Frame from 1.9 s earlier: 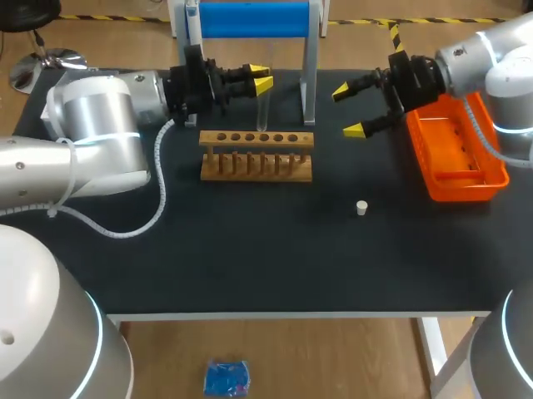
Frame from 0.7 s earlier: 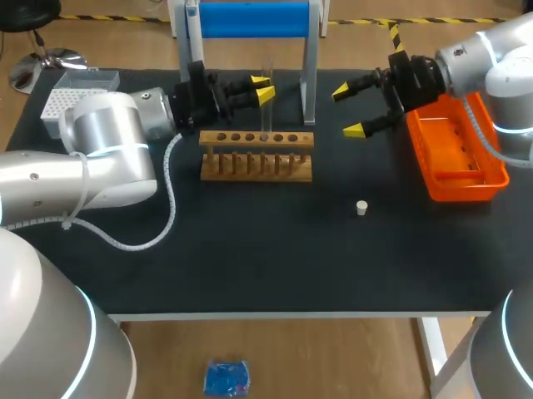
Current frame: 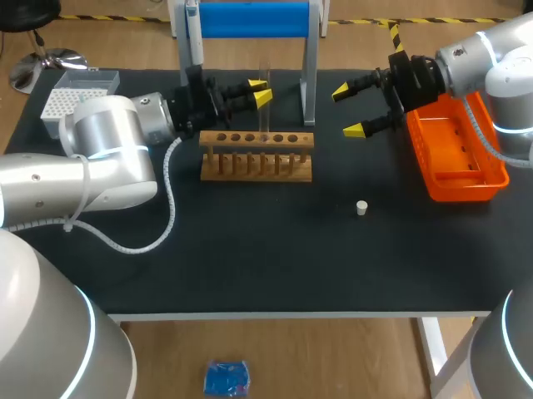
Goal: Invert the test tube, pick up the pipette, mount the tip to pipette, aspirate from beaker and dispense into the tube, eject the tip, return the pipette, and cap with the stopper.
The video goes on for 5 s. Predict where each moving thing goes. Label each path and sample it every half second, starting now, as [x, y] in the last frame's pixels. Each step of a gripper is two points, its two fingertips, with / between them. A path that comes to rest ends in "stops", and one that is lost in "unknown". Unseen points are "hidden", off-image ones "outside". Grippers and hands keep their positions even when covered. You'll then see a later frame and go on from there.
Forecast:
clear glass test tube: [264, 101] [262, 101] [261, 104] [261, 107] [261, 108] [261, 110] [262, 113] [262, 115] stops
robot's left gripper: [269, 85]/[271, 90] [267, 86]/[269, 91] [264, 91]/[266, 96] [265, 93]/[267, 99] [266, 95]/[268, 100] [266, 98]/[267, 103] [266, 99]/[268, 105] [267, 103]/[269, 108] [268, 105]/[270, 111] stops

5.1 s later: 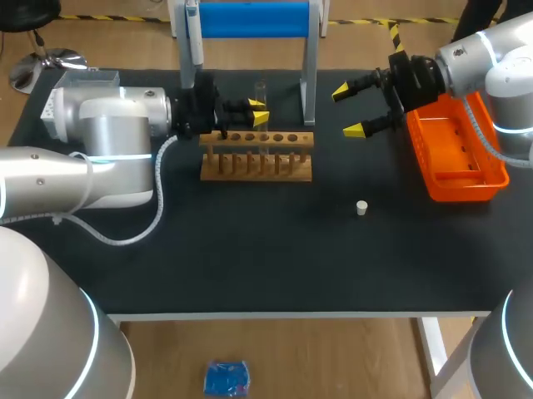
robot's left gripper: [266, 108]/[268, 113] [266, 110]/[268, 116] [267, 111]/[269, 117] [264, 106]/[272, 124] [258, 95]/[268, 120] [231, 75]/[240, 102] [164, 92]/[177, 118] [103, 123]/[122, 147] [79, 136]/[103, 159] [78, 136]/[104, 158] [43, 128]/[75, 143]

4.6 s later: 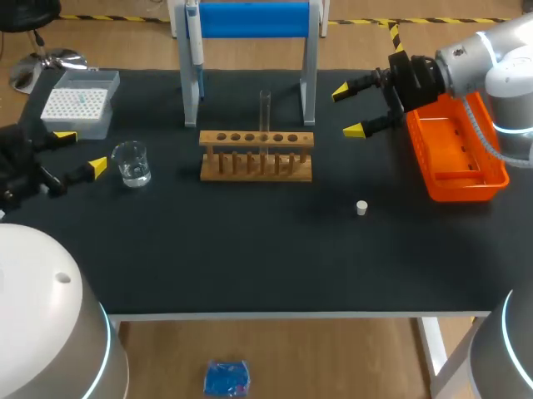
robot's left gripper: [78, 136]/[104, 158] [38, 123]/[71, 137] [37, 106]/[72, 115] [48, 99]/[84, 102] [54, 97]/[90, 98] [63, 91]/[92, 93] [69, 91]/[90, 92] [73, 94]/[89, 94] stops

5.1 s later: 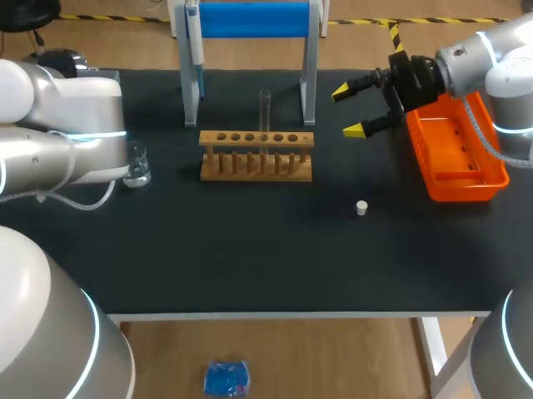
robot's left gripper: [73, 94]/[87, 94] [74, 94]/[87, 94] [73, 94]/[86, 94] [76, 94]/[84, 95] [79, 94]/[82, 94] [78, 93]/[81, 93] [76, 86]/[79, 86] [72, 73]/[75, 74] [85, 65]/[88, 66] [140, 89]/[142, 91] [152, 108]/[154, 111]

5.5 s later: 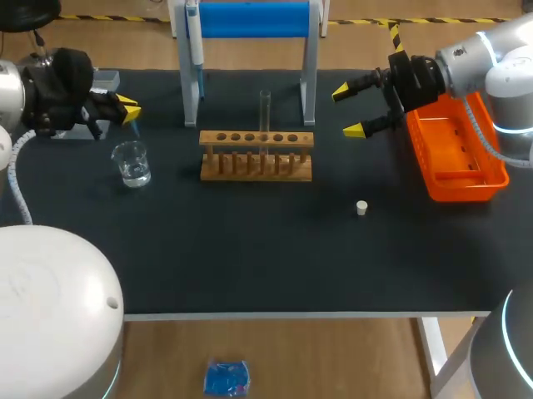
blue pipette tip: [133, 122] [176, 119] [219, 119] [234, 122] [249, 124] [252, 125] stops
robot's left gripper: [137, 107]/[138, 109] [182, 94]/[183, 96] [227, 105]/[227, 107] [249, 107]/[250, 110] [260, 112]/[261, 114] stops
robot's right gripper: [341, 132]/[330, 101] [341, 132]/[330, 101] [341, 132]/[330, 101] [341, 132]/[330, 101] [341, 132]/[330, 101] [341, 132]/[330, 101] [364, 113]/[351, 78] [364, 132]/[348, 96] [326, 150]/[316, 116] [295, 147]/[289, 128] [269, 146]/[264, 129]

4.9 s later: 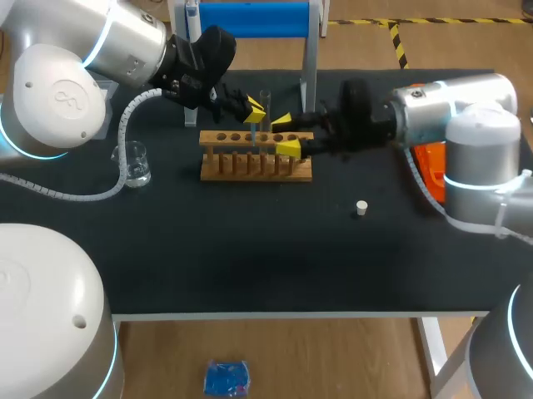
blue pipette tip: [253, 126] [253, 126] [253, 126] [253, 126] [253, 126] [257, 125] [287, 120] [344, 115] [363, 125] [382, 135] [396, 143]
robot's left gripper: [262, 113]/[263, 115] [262, 113]/[263, 116] [262, 113]/[263, 116] [262, 113]/[263, 116] [262, 113]/[263, 115] [261, 110]/[265, 119] [257, 99]/[269, 130] stops
robot's right gripper: [273, 147]/[268, 131] [260, 146]/[255, 125] [248, 142]/[243, 123] [240, 137]/[237, 122] [237, 131]/[237, 129] [238, 131]/[238, 129] [272, 120]/[271, 118] [333, 116]/[333, 113] [377, 125]/[376, 123] [384, 138]/[384, 136] [382, 145]/[381, 143]

